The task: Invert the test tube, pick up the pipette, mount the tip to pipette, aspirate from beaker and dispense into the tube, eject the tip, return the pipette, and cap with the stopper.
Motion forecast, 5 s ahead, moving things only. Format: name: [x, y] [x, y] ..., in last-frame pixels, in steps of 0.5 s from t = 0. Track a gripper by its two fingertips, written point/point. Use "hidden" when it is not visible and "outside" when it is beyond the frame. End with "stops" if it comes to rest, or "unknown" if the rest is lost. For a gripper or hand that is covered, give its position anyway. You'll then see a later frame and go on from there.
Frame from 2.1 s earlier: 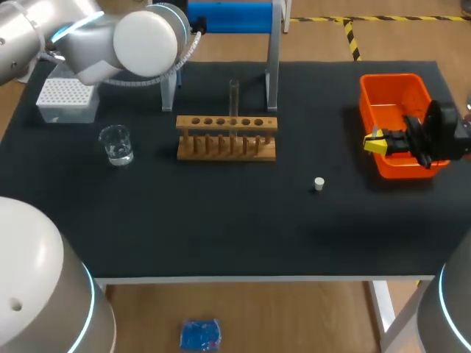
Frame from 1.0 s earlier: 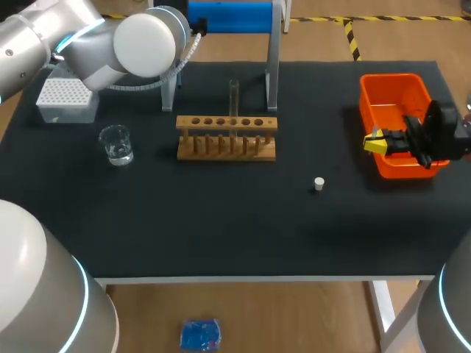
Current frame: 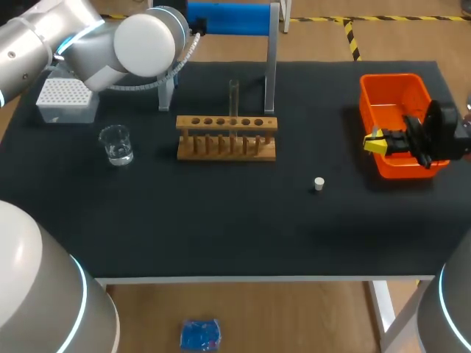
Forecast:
white and blue pipette: [171, 31] [174, 31] [177, 28] [177, 19] [177, 8] [172, 7] [170, 17] [178, 32] [171, 42] [184, 41] [208, 40]
robot's left gripper: [164, 19]/[198, 20] [170, 20]/[191, 20] [176, 19]/[186, 20] [175, 4]/[184, 5] outside outside outside [177, 9]/[185, 13] [171, 19]/[179, 25] [194, 12]/[200, 20] [223, 16]/[225, 26]

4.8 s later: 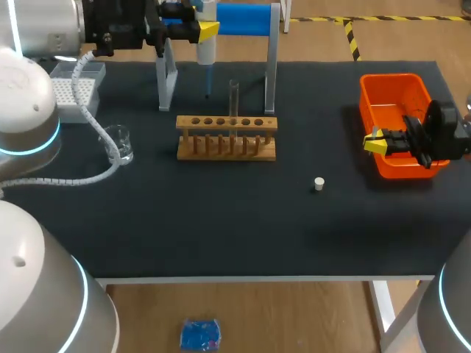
white and blue pipette: [206, 37] [211, 44] [216, 51] [221, 58] stops
blue pipette tip: [373, 138] [373, 138] [373, 138] [373, 138] [373, 138] [369, 138] [341, 134] [301, 133] [272, 133] [246, 132] [234, 130]
robot's left gripper: [214, 15]/[218, 24] [231, 25]/[231, 34] [232, 34]/[231, 43] [231, 38]/[230, 47] stops
robot's right gripper: [362, 144]/[361, 143] [362, 144]/[361, 143] [362, 144]/[361, 143] [362, 144]/[361, 143] [362, 144]/[361, 143] [362, 144]/[361, 143] [329, 139]/[328, 137] [292, 138]/[292, 136] [259, 138]/[259, 136] [238, 137]/[238, 135] [227, 136]/[227, 134]

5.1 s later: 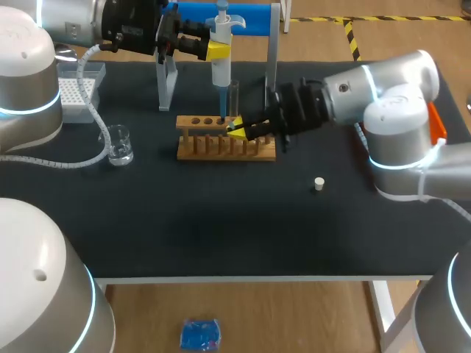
blue pipette tip: [232, 130] [227, 128] [226, 129] [225, 128] [226, 128] [227, 129] [227, 130] [226, 129] [225, 128] [225, 125] [226, 122]
robot's right gripper: [226, 135]/[225, 133] [221, 133]/[220, 131] [221, 135]/[220, 132] [218, 132]/[218, 130] [218, 132]/[218, 130] [220, 134]/[219, 132] [219, 135]/[219, 133] [216, 131]/[216, 129] [214, 128]/[214, 127] [214, 126]/[214, 125] [217, 120]/[217, 117]

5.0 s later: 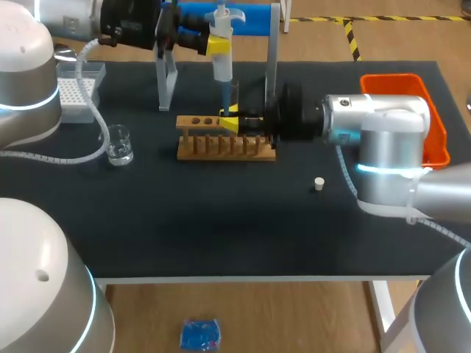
white and blue pipette: [222, 54] [222, 60] [222, 60] [222, 60] [214, 59] [171, 58] [133, 57] [103, 57] [96, 61] [96, 64] [92, 63]
blue pipette tip: [226, 122] [224, 127] [224, 127] [224, 127] [217, 127] [179, 125] [146, 124] [121, 122] [117, 125] [117, 128] [112, 126]
robot's left gripper: [232, 34]/[231, 42] [232, 39]/[231, 48] [232, 39]/[231, 48] [232, 39]/[231, 48] [232, 39]/[231, 47] [189, 36]/[188, 45] [131, 37]/[129, 46] [105, 36]/[102, 44] [104, 41]/[100, 48] [102, 45]/[99, 53] [97, 44]/[94, 51]
robot's right gripper: [217, 120]/[217, 117] [221, 130]/[221, 104] [248, 146]/[245, 118] [256, 152]/[252, 123] stops

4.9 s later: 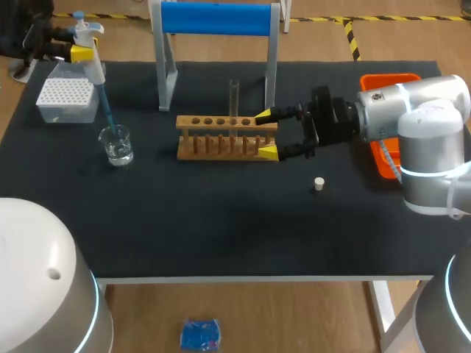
robot's right gripper: [256, 152]/[252, 123] [256, 152]/[252, 123] [256, 152]/[252, 123] [244, 151]/[243, 124] [193, 157]/[200, 128] [164, 163]/[173, 135] [153, 171]/[162, 142] stops

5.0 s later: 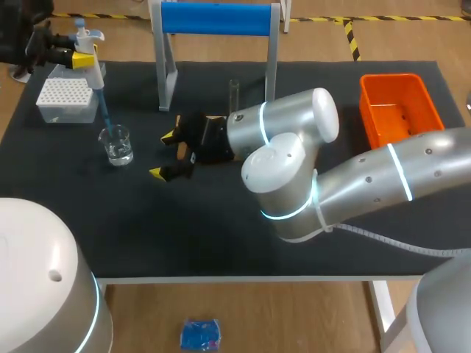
white and blue pipette: [91, 68] [96, 68] [98, 71] [98, 76] [98, 81] [99, 84] stops
blue pipette tip: [110, 130] [113, 129] [115, 132] [116, 135] [117, 138] [118, 141] stops
robot's left gripper: [97, 50]/[94, 57] [102, 51]/[100, 58] [103, 54]/[101, 61] [102, 59]/[101, 66] [103, 64]/[101, 71] [104, 67]/[103, 74] stops
robot's right gripper: [150, 173]/[160, 144] [150, 173]/[160, 144] [150, 173]/[160, 144] [150, 173]/[160, 144] [150, 173]/[160, 144] [150, 173]/[160, 144] [150, 173]/[160, 144] [150, 173]/[160, 144] [149, 170]/[159, 141] [143, 162]/[153, 128] [143, 120]/[151, 84]

